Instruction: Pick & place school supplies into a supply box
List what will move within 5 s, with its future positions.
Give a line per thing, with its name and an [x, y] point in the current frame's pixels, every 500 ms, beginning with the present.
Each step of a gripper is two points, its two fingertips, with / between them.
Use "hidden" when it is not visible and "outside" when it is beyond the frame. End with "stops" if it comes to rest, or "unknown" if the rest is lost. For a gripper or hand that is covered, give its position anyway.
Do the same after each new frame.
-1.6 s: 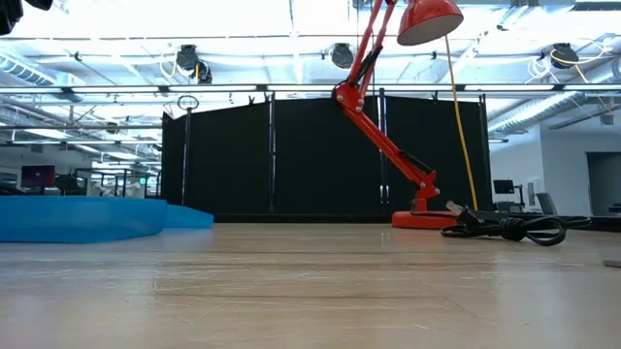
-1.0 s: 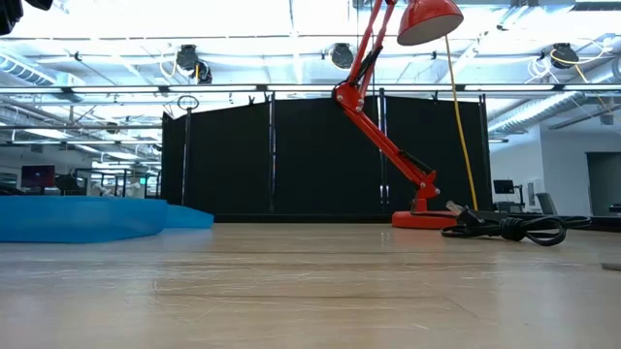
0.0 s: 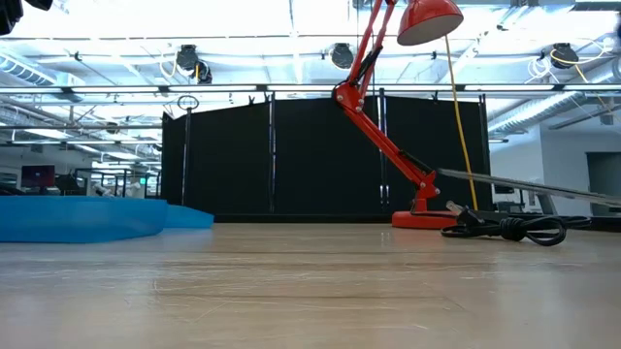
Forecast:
black-handled scissors: [600, 199] [448, 173] [325, 137] [264, 92] [257, 69] [265, 59] [262, 50] [260, 45] [260, 44] [260, 47] [259, 50]
robot's right gripper: outside [523, 180]/[529, 192] [344, 148]/[351, 160] [267, 102]/[273, 115] [260, 97]/[267, 101] [268, 92]/[275, 95] [262, 82]/[269, 84] [257, 75]/[264, 78] [257, 77]/[264, 80] stops

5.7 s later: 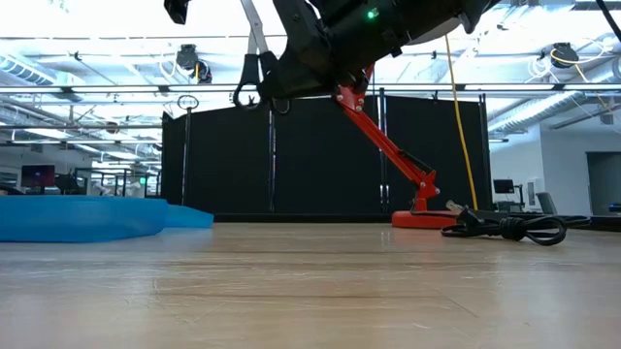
black-handled scissors: [257, 53] [232, 67] [186, 97] [138, 134] [89, 147] [66, 136] [14, 146] [14, 185] hidden hidden hidden
blue plastic supply box: [93, 218] [93, 218] [93, 218] [91, 216] [85, 211] [78, 219] [77, 219] [74, 219] stops
robot's left gripper: outside outside [189, 25]/[189, 25] [161, 72]/[161, 72] [128, 91]/[128, 91] [125, 63]/[125, 63] [76, 112]/[76, 112] [66, 162]/[66, 162] [60, 167]/[49, 168] [88, 162]/[79, 164] [123, 63]/[123, 63]
robot's right gripper: [253, 79]/[264, 83] [251, 79]/[261, 83] [250, 78]/[261, 83] [250, 78]/[261, 83] [251, 78]/[261, 83] [251, 79]/[261, 83] [251, 79]/[262, 83] [251, 79]/[262, 84] [251, 79]/[262, 84] [254, 85]/[264, 88] [260, 40]/[260, 40]

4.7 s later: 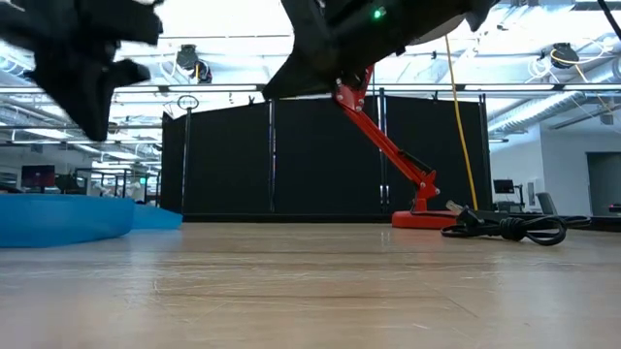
robot's left gripper: [99, 143]/[98, 143] [123, 12]/[123, 11] outside outside outside outside outside outside stops
robot's right gripper: [257, 81]/[260, 83] outside outside outside outside [481, 41]/[481, 41] [477, 80]/[477, 80] stops

